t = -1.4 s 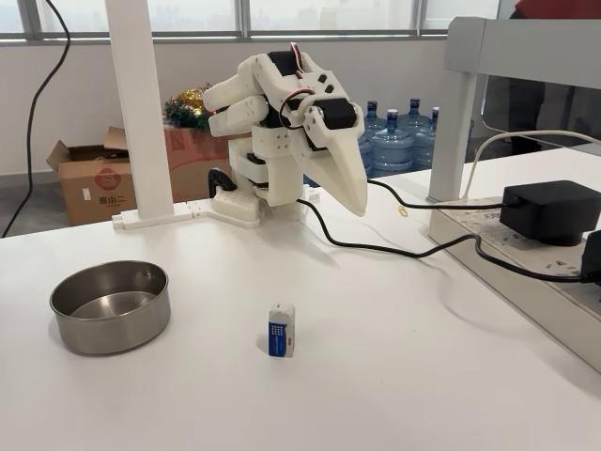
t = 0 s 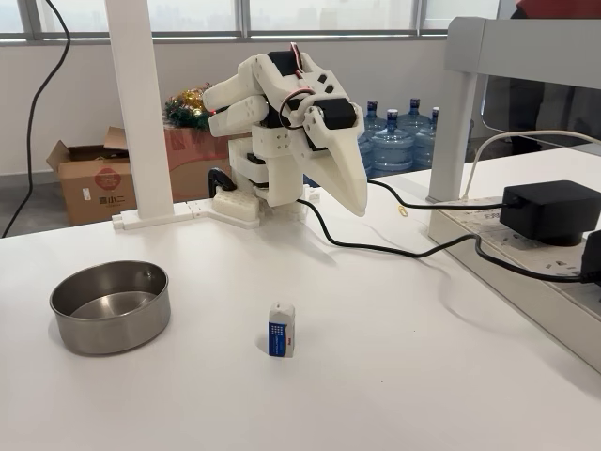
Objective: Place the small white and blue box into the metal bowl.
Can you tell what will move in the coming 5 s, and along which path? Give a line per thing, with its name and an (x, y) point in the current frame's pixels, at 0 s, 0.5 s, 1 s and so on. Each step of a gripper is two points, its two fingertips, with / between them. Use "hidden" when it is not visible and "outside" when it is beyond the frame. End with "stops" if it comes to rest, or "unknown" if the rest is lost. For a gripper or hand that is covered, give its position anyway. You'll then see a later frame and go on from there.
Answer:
gripper: (364, 215)/(365, 215) (364, 215)/(365, 215) (363, 215)/(364, 215) (357, 224)/(357, 223) (311, 255)/(310, 255) (291, 271)/(290, 271) (292, 283)/(267, 284) (295, 310)/(267, 312) (297, 323)/(259, 325) (308, 336)/(266, 340) (307, 339)/(264, 343)

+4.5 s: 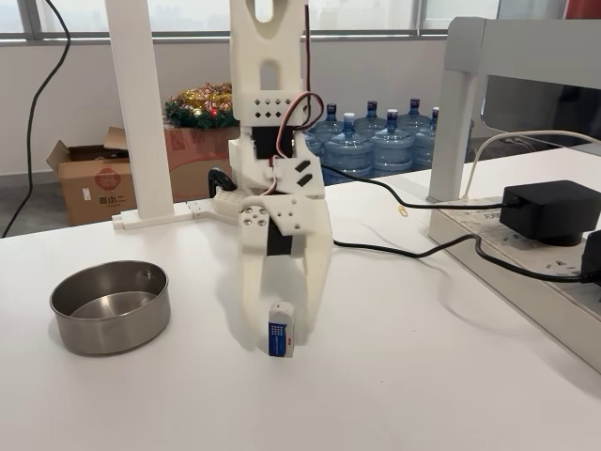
small white and blue box: (282, 330) (282, 330) (279, 331) (238, 286) (197, 256) (154, 248) (112, 241) (130, 284) (142, 310) stops
gripper: (308, 336)/(266, 340) (307, 339)/(264, 343) (294, 339)/(275, 340) (269, 313)/(251, 314) (176, 246)/(160, 244) (106, 232)/(94, 230) (105, 233)/(87, 229) (110, 234)/(91, 230) (128, 241)/(100, 236) (287, 233)/(286, 233) (409, 187)/(409, 185)

